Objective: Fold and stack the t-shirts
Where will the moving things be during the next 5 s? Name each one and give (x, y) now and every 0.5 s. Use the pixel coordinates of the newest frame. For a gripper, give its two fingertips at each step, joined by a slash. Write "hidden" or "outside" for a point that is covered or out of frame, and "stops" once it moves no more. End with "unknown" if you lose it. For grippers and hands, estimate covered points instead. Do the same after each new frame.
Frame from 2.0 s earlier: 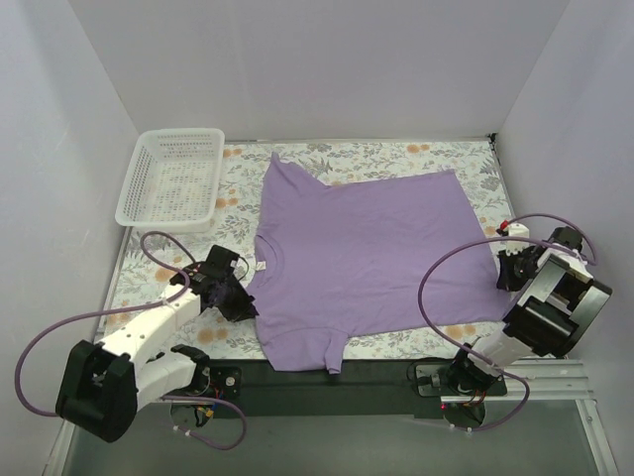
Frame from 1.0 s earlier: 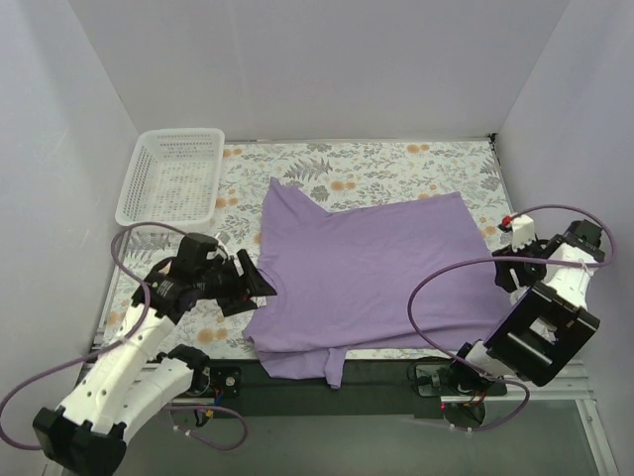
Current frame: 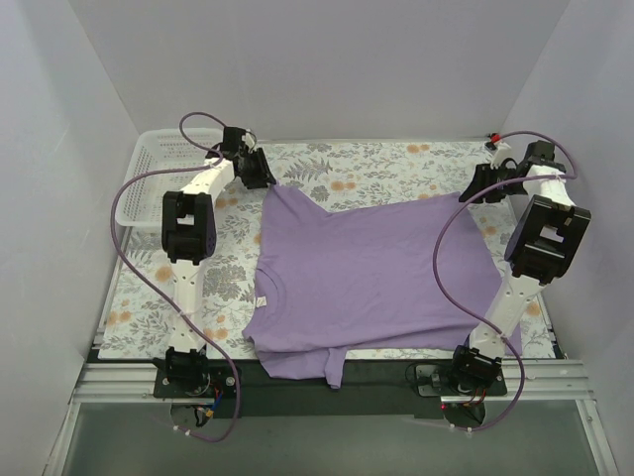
robot's left gripper: (268, 186)/(276, 182) (283, 189)/(285, 188) (266, 177)/(281, 174) (263, 183)/(273, 180) (269, 184)/(274, 183) (270, 186)/(271, 185) (270, 179)/(272, 178) stops

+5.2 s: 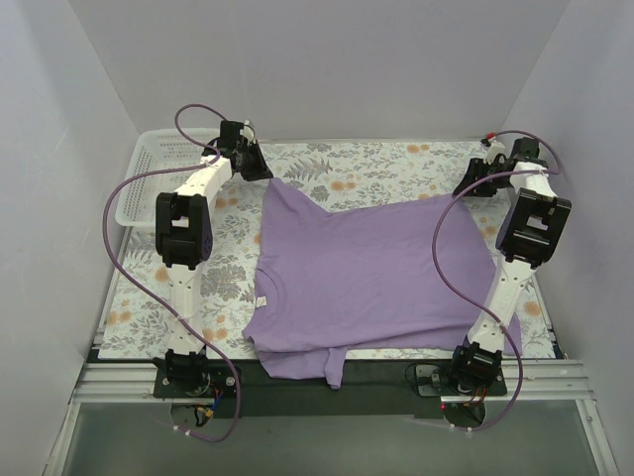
purple t-shirt: (369, 278) (369, 278) (369, 278) (369, 274) (377, 234) (394, 165) (382, 208) (370, 251) (366, 259) (366, 228) (356, 220)
robot's left gripper: (271, 176)/(273, 176) (271, 176)/(273, 176) (271, 176)/(273, 175) (268, 166)/(270, 165) (252, 116)/(254, 115) (172, 15)/(175, 15) (132, 4)/(135, 4) (246, 111)/(248, 110) (262, 159)/(263, 159) (258, 132)/(260, 131) (166, 61)/(169, 61)
robot's right gripper: (455, 193)/(464, 194) (455, 196)/(458, 196) (456, 198)/(456, 198) (473, 204)/(473, 204) (507, 161)/(507, 161) (629, 67)/(629, 67) outside (490, 152)/(490, 152) (482, 183)/(482, 183) (486, 175)/(486, 175) (546, 98)/(546, 98)

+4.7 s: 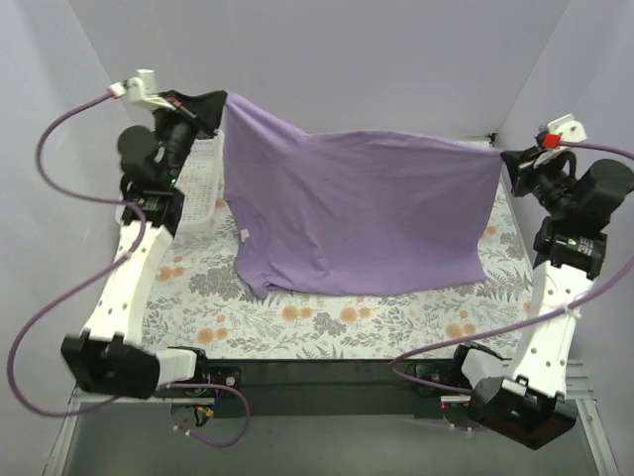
purple t-shirt: (353, 208) (358, 225) (356, 243) (360, 271) (362, 264) (362, 260) (362, 260) (362, 261) (362, 264) stops
robot's left gripper: (221, 91)/(223, 90) (71, 46)/(75, 48) (160, 42)/(163, 42) (265, 166)/(267, 165) (269, 134)/(271, 134) (268, 129)/(269, 128) (271, 152)/(273, 151) (269, 145)/(271, 145) (267, 154)/(268, 154) (268, 171)/(270, 171) (268, 176)/(269, 176)
robot's right gripper: (504, 150)/(504, 150) (627, 63)/(627, 63) (579, 93)/(579, 93) (487, 202)/(487, 202) (475, 180)/(475, 180) (479, 163)/(479, 163) (476, 169)/(476, 169) (484, 174)/(484, 174) (485, 181)/(485, 181) (485, 183)/(485, 183) (483, 189)/(483, 189)

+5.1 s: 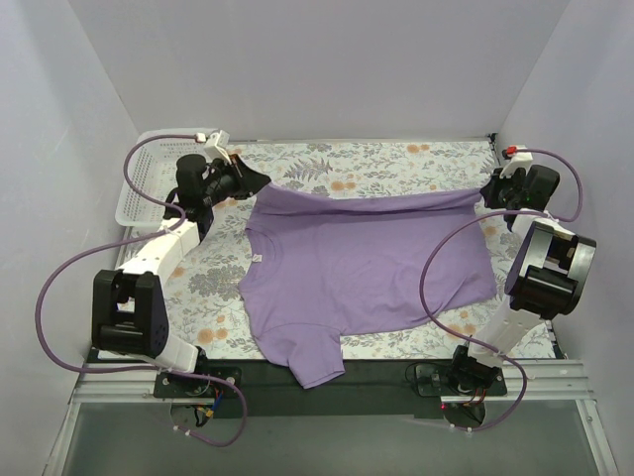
robot's left gripper: (268, 178)/(270, 178) (270, 191)/(272, 191) (270, 204)/(272, 204) (272, 218)/(273, 218) (279, 236)/(284, 235) (272, 234)/(288, 232) (292, 245)/(306, 244) (296, 247)/(309, 247) stops
robot's right gripper: (483, 189)/(483, 189) (482, 195)/(488, 195) (480, 216)/(507, 214) (468, 222)/(492, 218) (466, 223)/(490, 219) (461, 225)/(483, 221) (458, 226)/(479, 222) stops

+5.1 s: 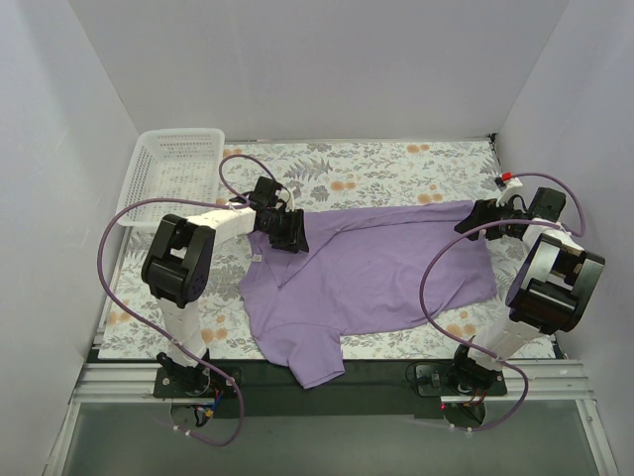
robot's left gripper: (298, 251)/(309, 250) (298, 252)/(309, 251) (301, 253)/(307, 253) (305, 257)/(307, 257) (316, 263)/(317, 263) (320, 271)/(326, 272) (309, 254)/(323, 255) (311, 251)/(323, 251) (316, 254)/(322, 254) (321, 256)/(326, 256) (310, 251)/(321, 251)

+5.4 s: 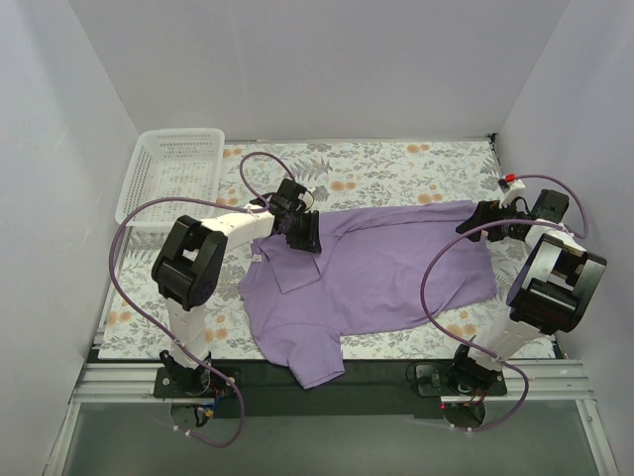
robot's left gripper: (315, 251)/(321, 251) (310, 250)/(321, 251) (315, 251)/(321, 251) (323, 253)/(326, 253) (332, 260)/(341, 260) (271, 224)/(297, 228) (266, 230)/(292, 235) (265, 229)/(291, 234) (265, 229)/(291, 234) (266, 231)/(292, 236) (277, 234)/(301, 241)
robot's right gripper: (457, 228)/(477, 225) (457, 229)/(476, 225) (458, 229)/(477, 226) (458, 229)/(477, 226) (458, 229)/(478, 226) (466, 213)/(485, 213) (465, 205)/(480, 207) (469, 207)/(474, 207) (471, 216)/(471, 216) (477, 218)/(477, 218) (480, 221)/(480, 221)

